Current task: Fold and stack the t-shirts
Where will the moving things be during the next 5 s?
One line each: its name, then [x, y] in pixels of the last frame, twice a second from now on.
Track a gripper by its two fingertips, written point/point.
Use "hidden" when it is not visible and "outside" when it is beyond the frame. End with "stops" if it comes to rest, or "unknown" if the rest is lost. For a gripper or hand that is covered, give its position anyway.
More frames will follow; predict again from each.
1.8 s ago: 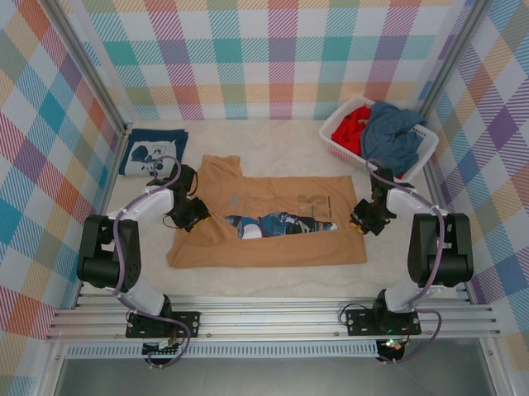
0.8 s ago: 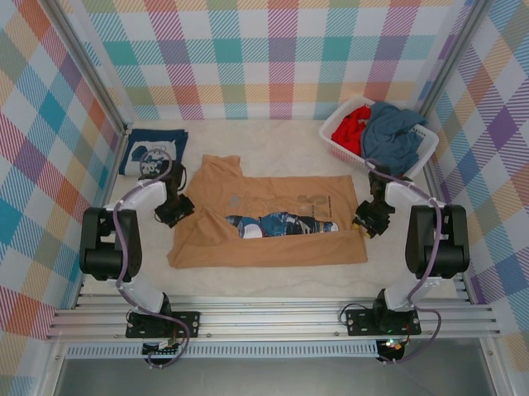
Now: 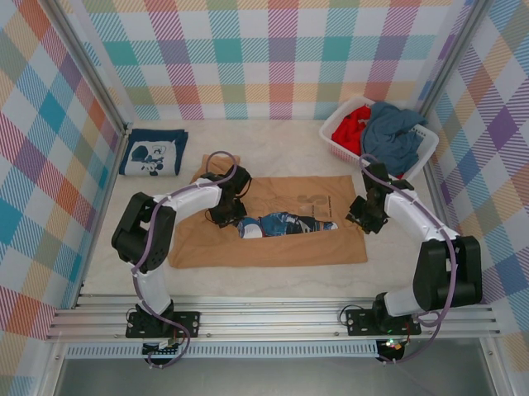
robot's left gripper: [228, 223]/[236, 220] [210, 216]/[221, 213] [209, 210]/[217, 207] [214, 213]/[217, 212] [213, 216]/[213, 216] [194, 250]/[196, 250] [203, 229]/[213, 223] [208, 237]/[215, 231] [213, 232]/[213, 232] [233, 202]/[233, 202] [240, 202]/[249, 202]

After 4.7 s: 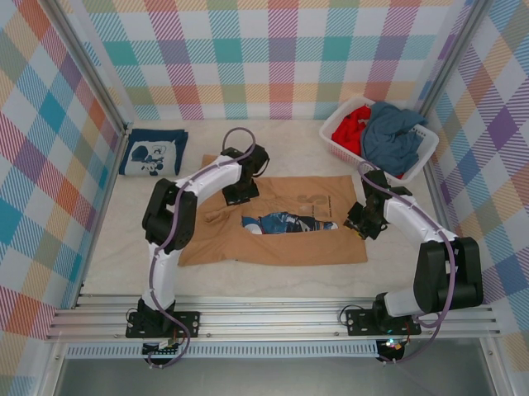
robot's left gripper: [239, 202]/[239, 202] [227, 196]/[238, 195] [202, 200]/[210, 196] [203, 208]/[208, 206] [205, 201]/[205, 201] [208, 190]/[208, 190] [206, 198]/[209, 197] [207, 197]/[207, 197] [209, 188]/[210, 188] [184, 212]/[198, 207] [177, 245]/[182, 241]
robot's right gripper: [349, 228]/[354, 232] [348, 228]/[354, 232] [348, 228]/[354, 232] [347, 228]/[353, 232] [330, 211]/[337, 217] [328, 210]/[335, 217] [328, 211]/[335, 218] [326, 211]/[333, 218] [323, 206]/[329, 212] [336, 224]/[343, 231] [343, 247]/[347, 252]

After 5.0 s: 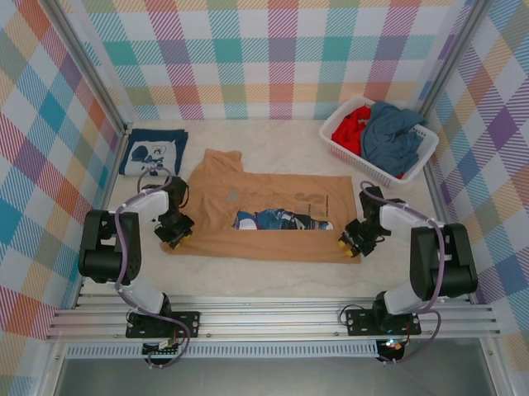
tan printed t-shirt: [262, 215] [261, 225] [261, 229] [260, 229] [260, 229] [260, 229] [260, 229] [260, 229] [260, 229] [260, 228] [260, 238]
robot's left gripper: [176, 245]/[182, 241] [175, 262]/[181, 256] [187, 197]/[196, 190] [198, 157]/[207, 151] [201, 159]/[210, 153] [199, 152]/[209, 147] [203, 155]/[214, 150] [205, 158]/[213, 154] [210, 158]/[210, 158] [203, 147]/[203, 147] [179, 187]/[179, 187]
robot's right gripper: [343, 247]/[347, 252] [350, 264]/[355, 271] [348, 219]/[357, 226] [344, 190]/[353, 195] [347, 191]/[353, 195] [346, 189]/[354, 194] [349, 190]/[349, 190] [348, 190]/[348, 190] [347, 191]/[347, 191] [347, 184]/[347, 184] [351, 214]/[351, 214]

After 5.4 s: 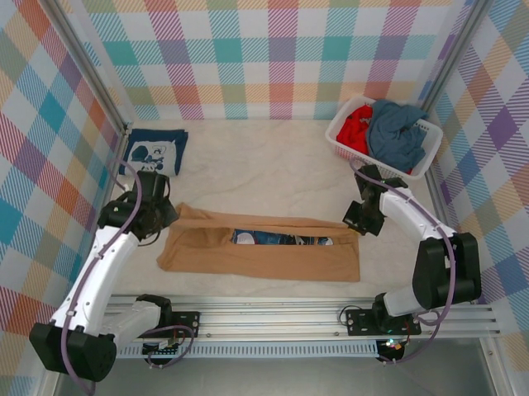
robot's left gripper: [162, 217]/[162, 217] [166, 238]/[166, 238] [169, 244]/[169, 244] [172, 247]/[172, 247] [170, 249]/[170, 249] [170, 251]/[171, 251] [171, 251]/[171, 251] [162, 223]/[175, 214] [174, 209]/[184, 202] stops
robot's right gripper: [355, 230]/[355, 230] [356, 242]/[356, 242] [356, 244]/[356, 244] [357, 246]/[357, 246] [358, 241]/[365, 245] [355, 249]/[355, 249] [355, 259]/[356, 260] [352, 230]/[358, 234] [345, 224]/[350, 228] stops

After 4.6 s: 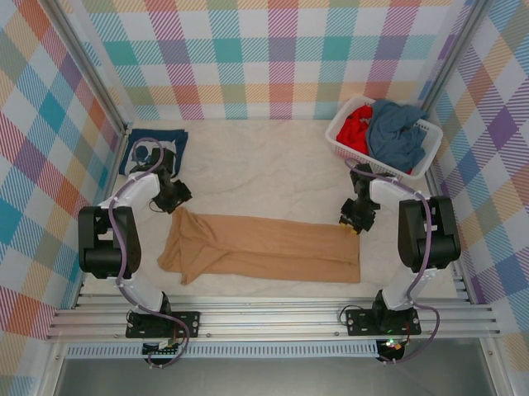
robot's left gripper: [177, 207]/[185, 201] [175, 212]/[183, 207] [176, 211]/[176, 211] [169, 207]/[169, 207] [159, 203]/[172, 197] [190, 239]/[202, 234] [202, 239]/[207, 237] [209, 245]/[212, 244] [221, 257]/[221, 257] [223, 269]/[225, 268] [218, 251]/[228, 245]
robot's right gripper: [345, 227]/[351, 230] [345, 227]/[351, 230] [347, 227]/[351, 230] [348, 227]/[352, 230] [348, 222]/[353, 226] [328, 213]/[336, 217] [313, 220]/[321, 223] [313, 221]/[321, 224] [313, 222]/[321, 225] [313, 222]/[321, 225] [317, 227]/[324, 230]

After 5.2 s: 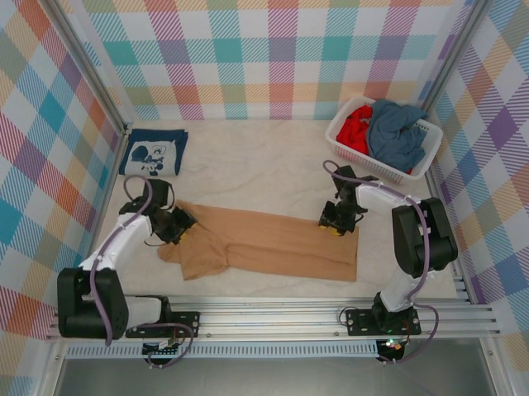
robot's left gripper: [186, 234]/[194, 225] [173, 225]/[179, 221] [179, 223]/[180, 223] [170, 230]/[170, 230] [161, 233]/[171, 225] [178, 276]/[185, 269] [181, 273]/[181, 273] [188, 277]/[188, 277] [182, 280]/[184, 278] [174, 267]/[181, 261] [183, 270]/[186, 267]

